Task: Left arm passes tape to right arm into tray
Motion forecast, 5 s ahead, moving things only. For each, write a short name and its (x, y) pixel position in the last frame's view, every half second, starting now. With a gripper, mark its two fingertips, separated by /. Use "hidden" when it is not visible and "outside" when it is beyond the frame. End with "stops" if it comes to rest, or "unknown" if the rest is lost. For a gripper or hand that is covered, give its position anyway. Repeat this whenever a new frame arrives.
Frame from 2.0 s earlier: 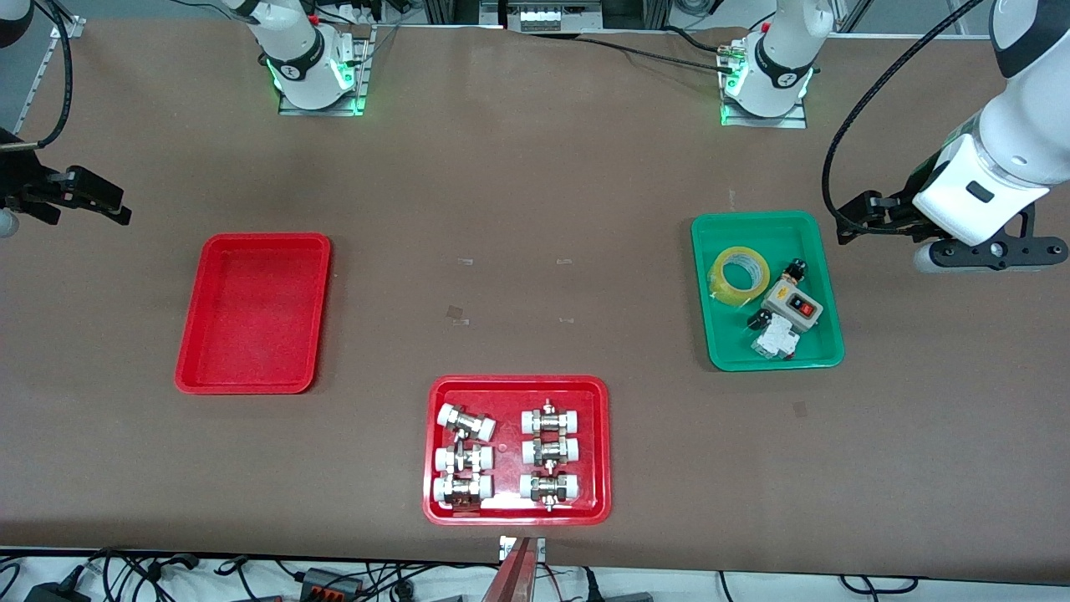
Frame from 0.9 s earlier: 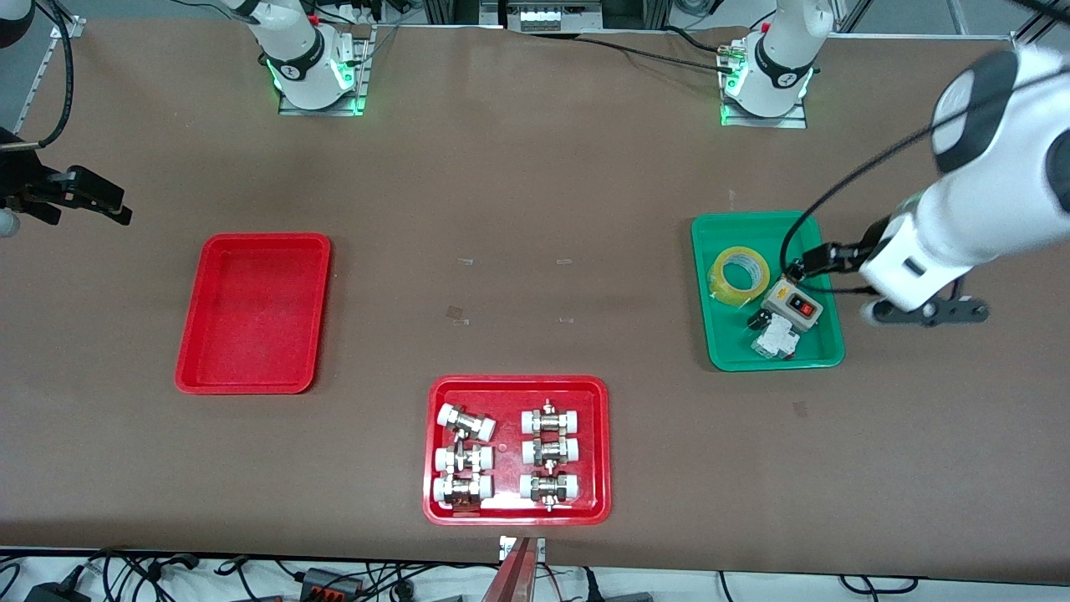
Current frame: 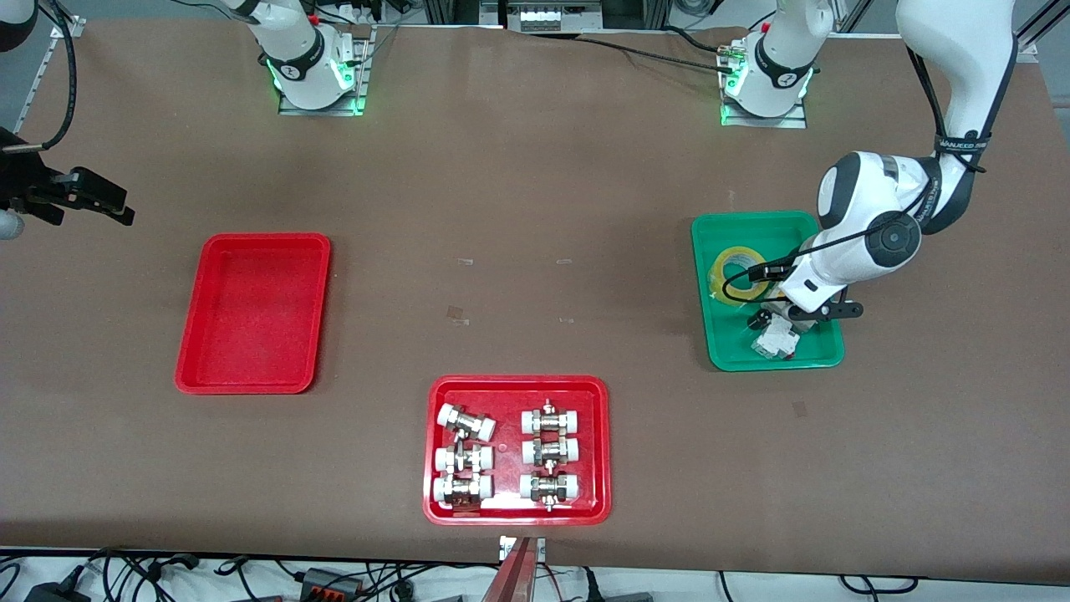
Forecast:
yellow tape roll: (739, 276) (739, 276) (739, 276) (739, 276) (738, 275) (737, 272) (744, 269) (738, 247) (645, 227) (532, 260) (479, 278)
robot's left gripper: (755, 279)/(799, 276) (748, 269)/(792, 266) (742, 265)/(784, 264) (736, 265)/(774, 264) (744, 268)/(768, 267) (752, 268)/(762, 268) (765, 266)/(775, 266) (765, 243)/(779, 244) (670, 225)/(683, 228) (554, 254)/(566, 254) (500, 270)/(511, 269)
robot's right gripper: (64, 219)/(128, 219) (68, 215)/(131, 216) (67, 215)/(131, 216) (67, 215)/(131, 216) (67, 215)/(131, 216) (67, 215)/(131, 215) (67, 215)/(131, 215) (67, 214)/(131, 215) (98, 225)/(160, 223) (216, 255)/(266, 246) (308, 265)/(344, 250)

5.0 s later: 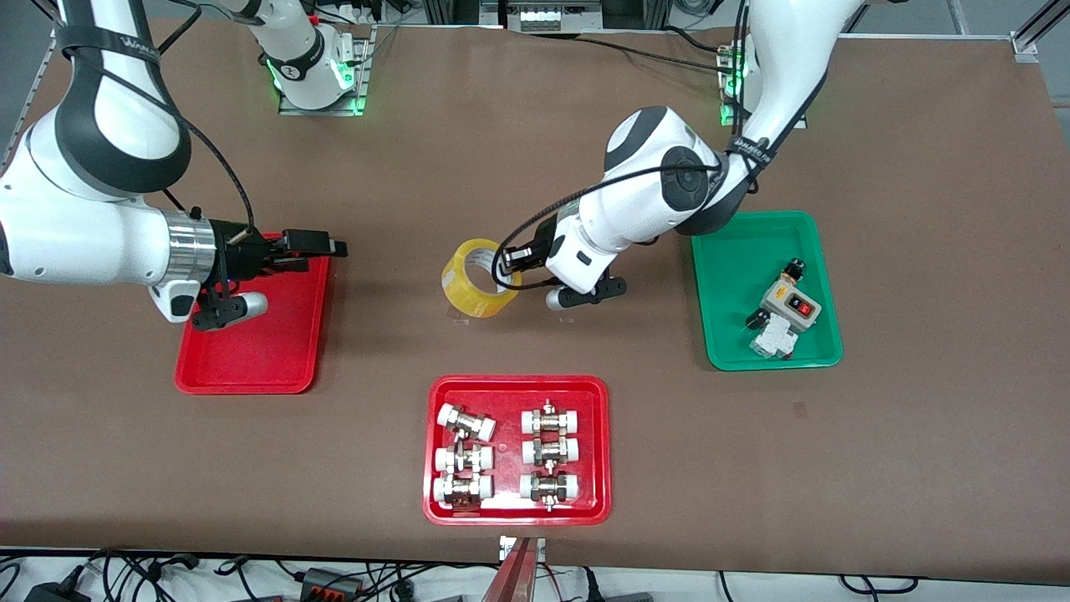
yellow tape roll: (480, 278) (459, 279) (444, 284) (440, 286) (440, 287) (440, 289) (440, 291) (440, 293) (434, 295) (364, 307) (294, 318)
robot's left gripper: (502, 270)/(512, 268) (476, 269)/(486, 265) (461, 278)/(470, 274) (458, 276)/(467, 273) (458, 278)/(468, 274) (458, 278)/(468, 274) (456, 280)/(465, 276) (454, 282)/(466, 277) (464, 305)/(500, 285) (597, 289)/(643, 275) (774, 248)/(833, 251)
robot's right gripper: (306, 264)/(342, 250) (361, 285)/(379, 257) (393, 290)/(409, 260) (399, 292)/(414, 261) (400, 295)/(415, 265) (404, 297)/(419, 267) (413, 292)/(423, 273) (412, 293)/(422, 274) (413, 295)/(422, 277) (363, 318)/(373, 303) (246, 331)/(252, 325)

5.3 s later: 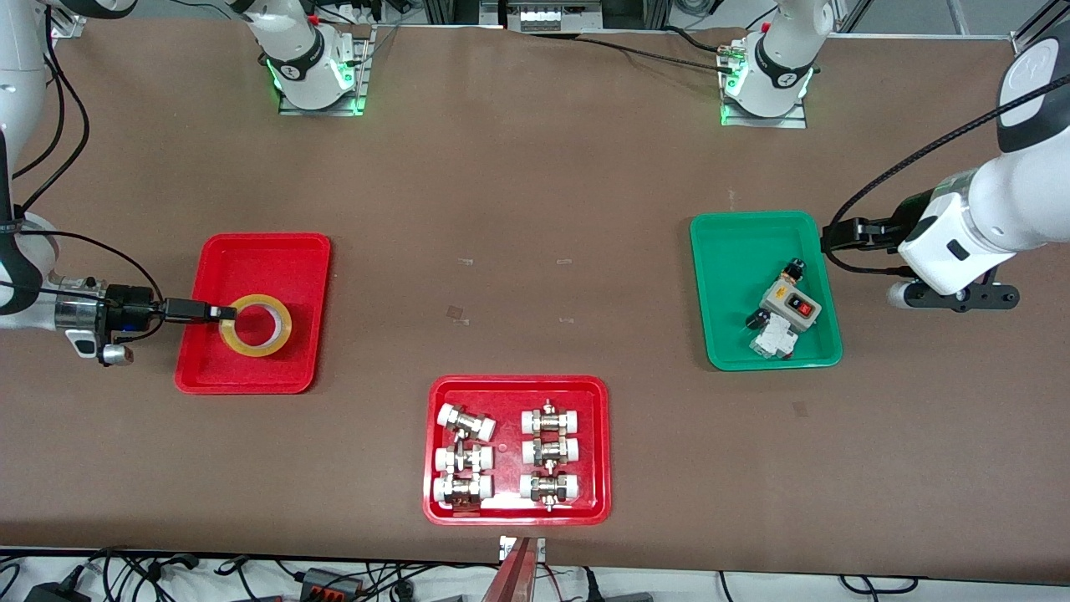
yellow tape roll: (256, 324) (253, 314) (250, 303) (248, 299) (249, 308) stops
robot's left gripper: (822, 245)/(883, 247) (831, 242)/(892, 242) (849, 251)/(915, 251) (861, 238)/(928, 241) (878, 238)/(944, 239) (876, 220)/(943, 222) stops
robot's right gripper: (235, 317)/(237, 314) (234, 308)/(236, 305) (235, 298)/(237, 295) (231, 298)/(243, 291) (221, 310)/(243, 299) (189, 313)/(218, 299) (155, 319)/(201, 311) (105, 284)/(162, 284) (44, 297)/(114, 301) (28, 281)/(98, 287) (59, 243)/(125, 248)

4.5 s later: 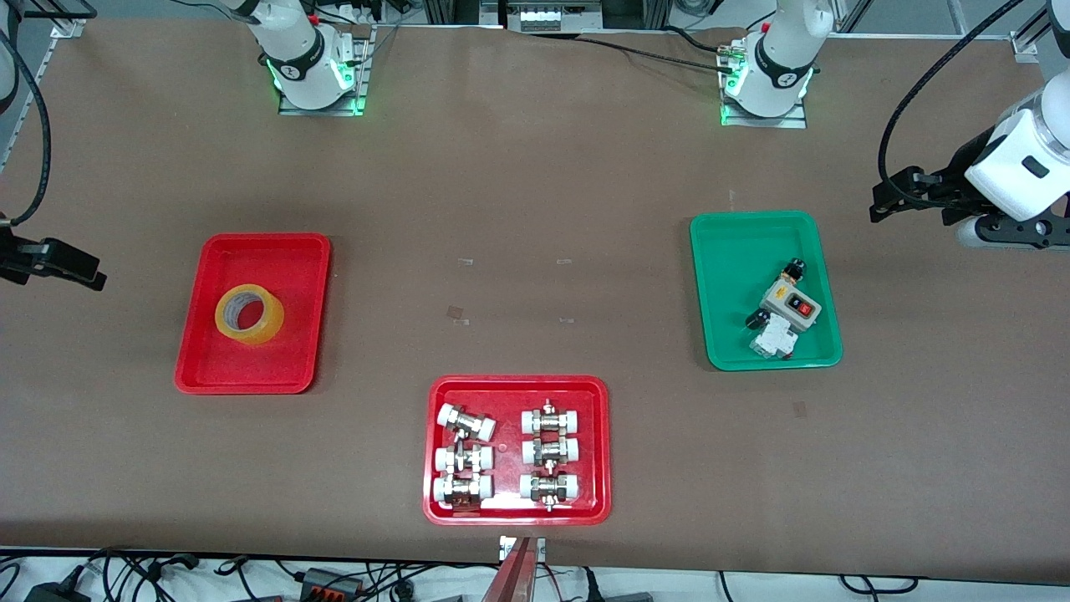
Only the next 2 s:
robot's right gripper: (30, 278)/(99, 284) (62, 240)/(127, 245) (66, 222)/(131, 226) stops

